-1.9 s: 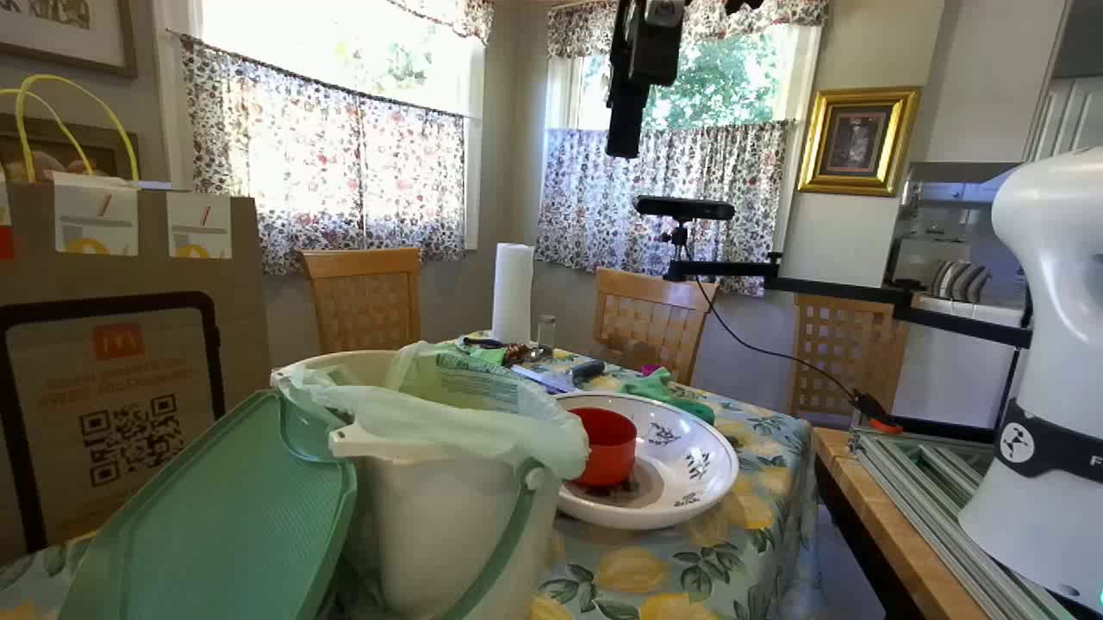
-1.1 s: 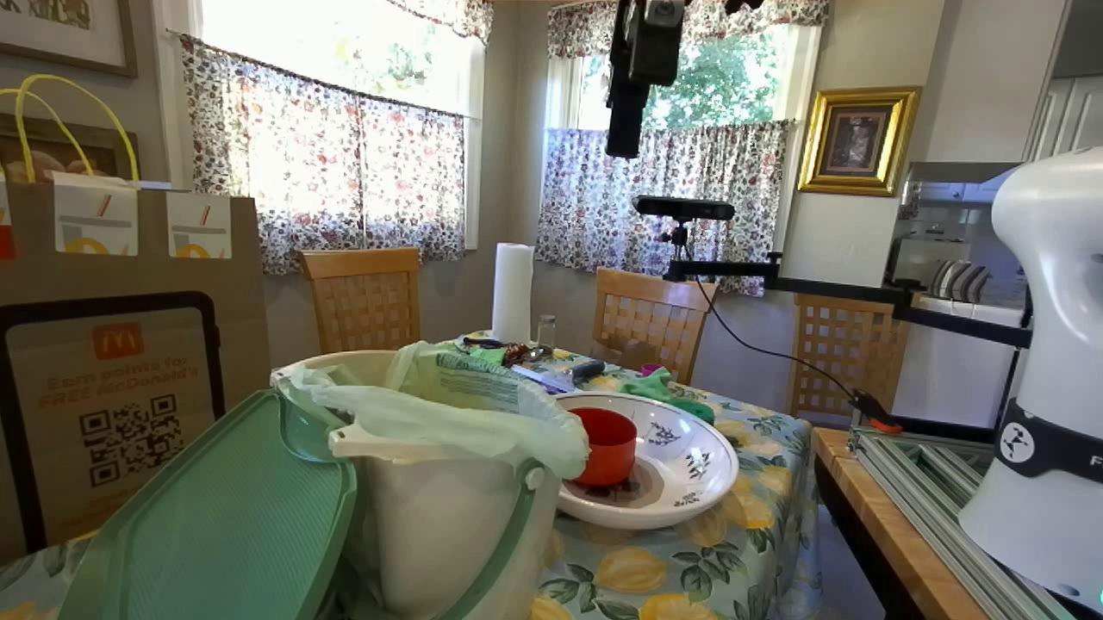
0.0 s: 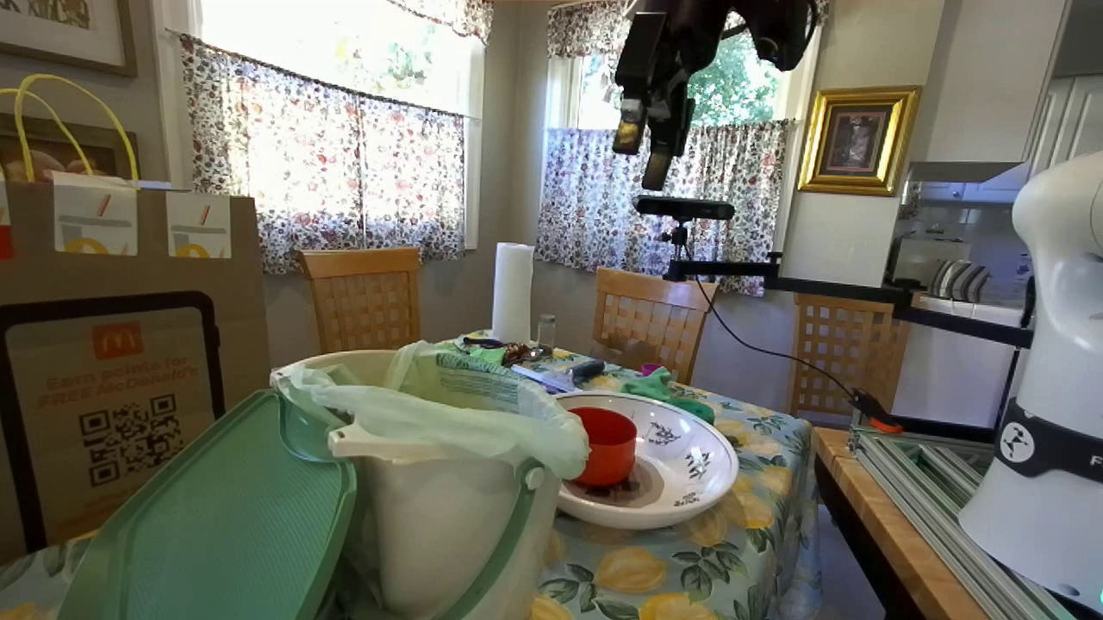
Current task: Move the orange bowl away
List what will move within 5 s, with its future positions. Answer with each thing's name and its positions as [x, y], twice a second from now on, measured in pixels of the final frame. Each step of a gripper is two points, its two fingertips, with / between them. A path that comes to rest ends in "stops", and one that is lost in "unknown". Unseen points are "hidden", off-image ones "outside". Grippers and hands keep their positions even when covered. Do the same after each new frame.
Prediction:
gripper: [650, 189]/[625, 157] [671, 232]/[637, 217] [673, 235]/[638, 221] [673, 235]/[638, 221] [673, 235]/[638, 221] [673, 235]/[638, 221] [705, 228]/[679, 214] [724, 219]/[702, 203] [724, 220]/[702, 204] [726, 226]/[703, 215] [706, 266]/[678, 268]

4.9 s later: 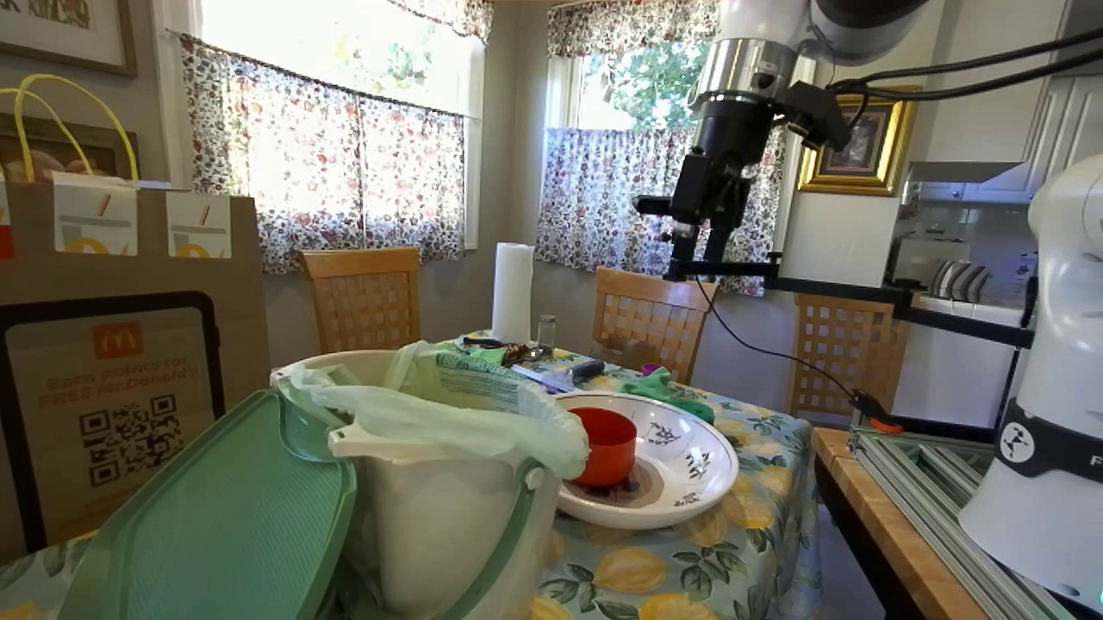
gripper: [709, 261]/[682, 260] [690, 299]/[659, 307] [688, 309]/[657, 318] [688, 309]/[657, 318] [688, 309]/[657, 318] [688, 309]/[657, 318] [688, 309]/[657, 318] [690, 310]/[659, 319] [686, 324]/[657, 340] [649, 338]/[618, 357] [628, 354]/[593, 373]

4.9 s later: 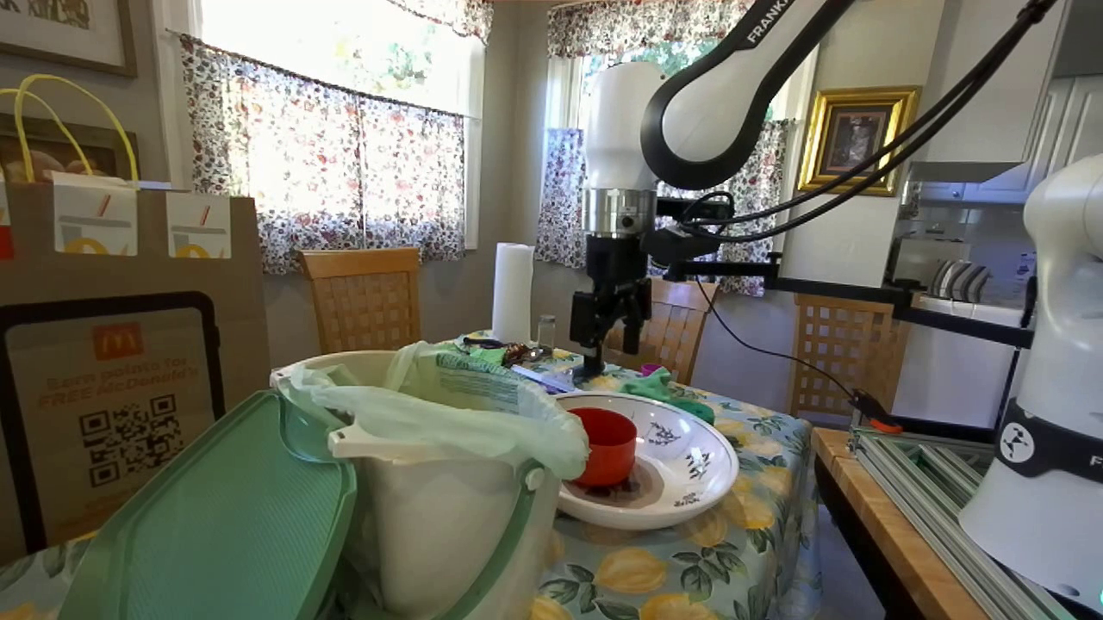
orange bowl: [596, 446] [596, 446] [596, 446] [596, 446] [596, 446] [596, 446] [596, 446] [596, 446] [593, 441] [589, 435] [579, 423]
gripper: [628, 352]/[594, 372] [626, 355]/[591, 374] [626, 355]/[591, 374] [626, 355]/[591, 374] [619, 360]/[581, 376] [595, 393]/[551, 406] [585, 404]/[540, 417] [594, 415]/[549, 429] [590, 431]/[558, 443] [575, 441]/[570, 443] [547, 416]/[546, 416]

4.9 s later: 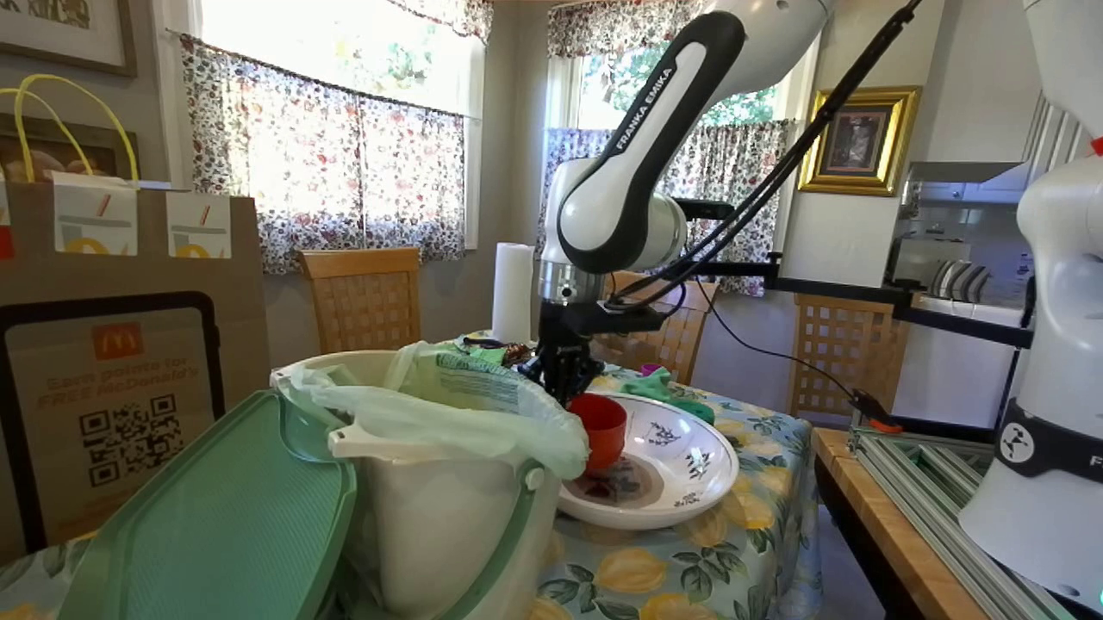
orange bowl: [586, 431] [532, 376] [481, 330] [451, 343] [442, 362] [439, 363] hidden hidden hidden hidden hidden
gripper: [556, 425]/[555, 425] [491, 349]/[489, 348] [451, 308]/[449, 308] [416, 326]/[414, 326] [407, 349]/[405, 349] [406, 352]/[404, 351] [404, 374]/[402, 373] [395, 392]/[393, 392] [394, 412]/[392, 412] [406, 419]/[378, 420] [417, 374]/[358, 371]

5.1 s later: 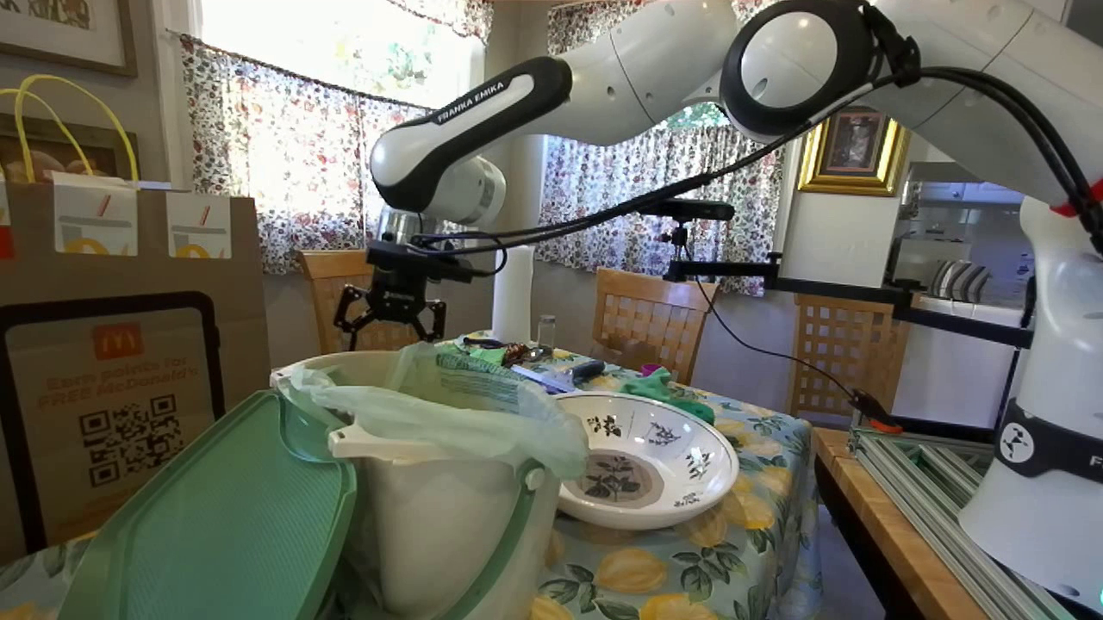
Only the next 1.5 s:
gripper: [416, 365]/[356, 360] [425, 316]/[367, 305] [459, 315]/[402, 306] [458, 315]/[402, 306]

